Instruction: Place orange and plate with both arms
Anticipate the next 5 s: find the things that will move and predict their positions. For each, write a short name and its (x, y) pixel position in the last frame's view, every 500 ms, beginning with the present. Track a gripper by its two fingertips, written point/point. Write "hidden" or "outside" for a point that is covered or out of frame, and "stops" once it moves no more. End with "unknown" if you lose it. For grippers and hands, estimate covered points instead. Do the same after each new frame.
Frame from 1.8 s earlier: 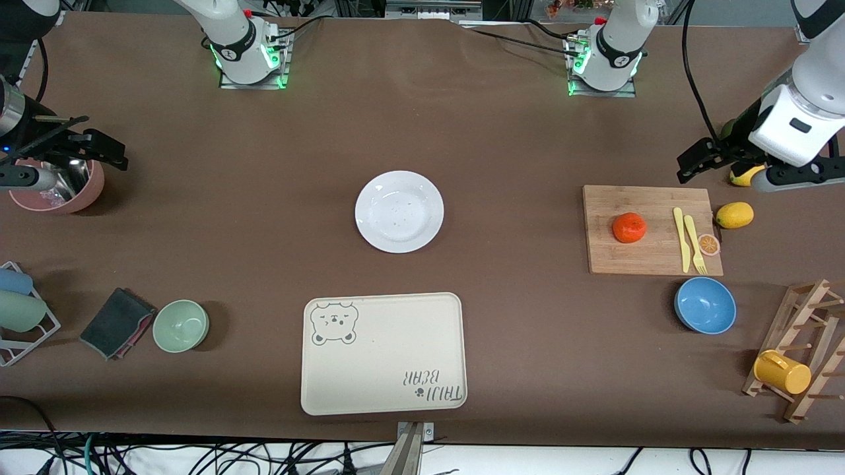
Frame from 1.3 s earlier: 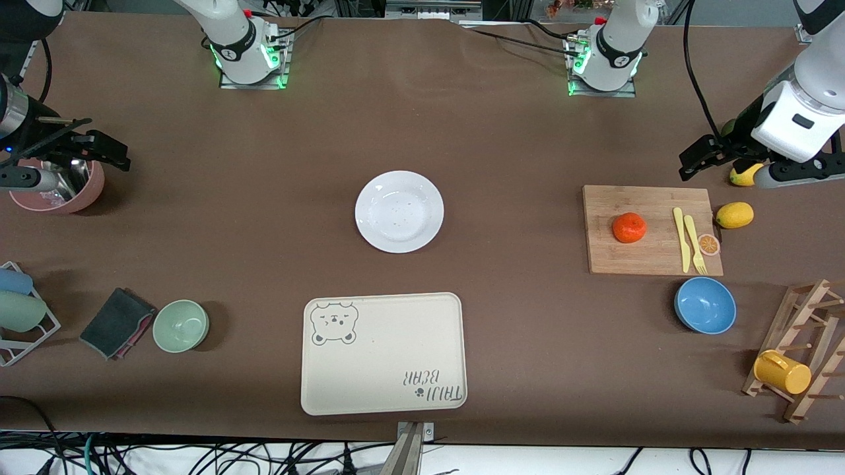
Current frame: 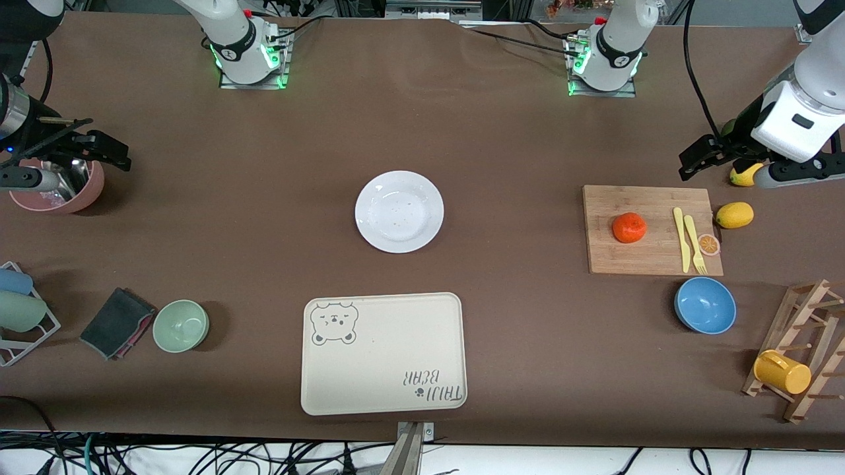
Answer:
robot's left gripper: (684, 175)/(733, 168) (683, 174)/(733, 167) (683, 173)/(732, 166) (670, 178)/(717, 172) (644, 208)/(686, 202) (633, 241)/(673, 239) (618, 239)/(653, 238) (609, 228)/(643, 227) (610, 224)/(638, 224) (613, 226)/(645, 226) (530, 212)/(560, 205)

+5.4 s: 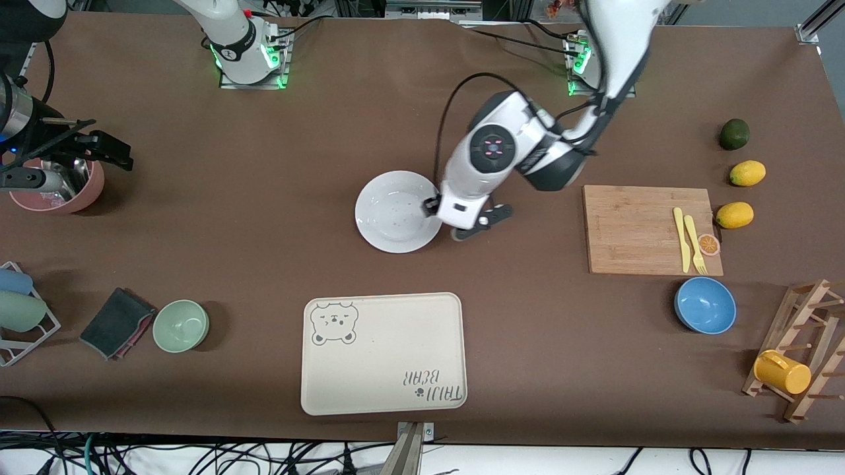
orange fruit: hidden hidden (404, 214) (405, 214) (405, 214) (405, 214) (408, 227) (401, 249) (383, 287) (367, 333) (362, 348)
white plate: (399, 211) (399, 211) (399, 211) (399, 211) (399, 211) (399, 211) (400, 215) (392, 235) (373, 272) (357, 318) (354, 332)
robot's left gripper: (434, 209)/(462, 195) (384, 211)/(407, 197) (388, 219)/(414, 202) (428, 219)/(457, 197) (502, 222)/(540, 204) (603, 230)/(650, 220) (646, 193)/(697, 185) (674, 196)/(725, 198) (679, 175)/(730, 177) (691, 187)/(741, 187) (691, 186)/(742, 187)
robot's right gripper: (76, 163)/(128, 165) (82, 166)/(133, 168) (189, 183)/(223, 184) (271, 199)/(293, 196) (329, 211)/(346, 206) (362, 220)/(377, 215) (369, 223)/(371, 222) (359, 239)/(359, 239) (340, 274)/(341, 274) (322, 320)/(322, 320) (319, 335)/(320, 335)

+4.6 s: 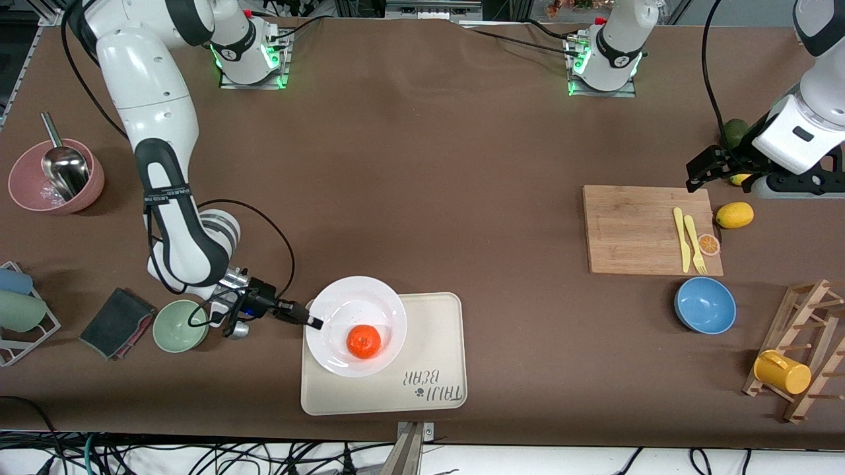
robot's left gripper: (691, 187)/(741, 187) (692, 186)/(743, 187) (700, 187)/(752, 187) (711, 188)/(764, 188) stops
robot's right gripper: (321, 325)/(322, 325) (319, 336)/(320, 336) (310, 340)/(319, 339) (305, 343)/(319, 340) (291, 344)/(312, 334) (249, 324)/(275, 304) (202, 273)/(236, 259) (158, 230)/(200, 223) (111, 186)/(159, 184) (70, 152)/(121, 153) (74, 154)/(125, 155)

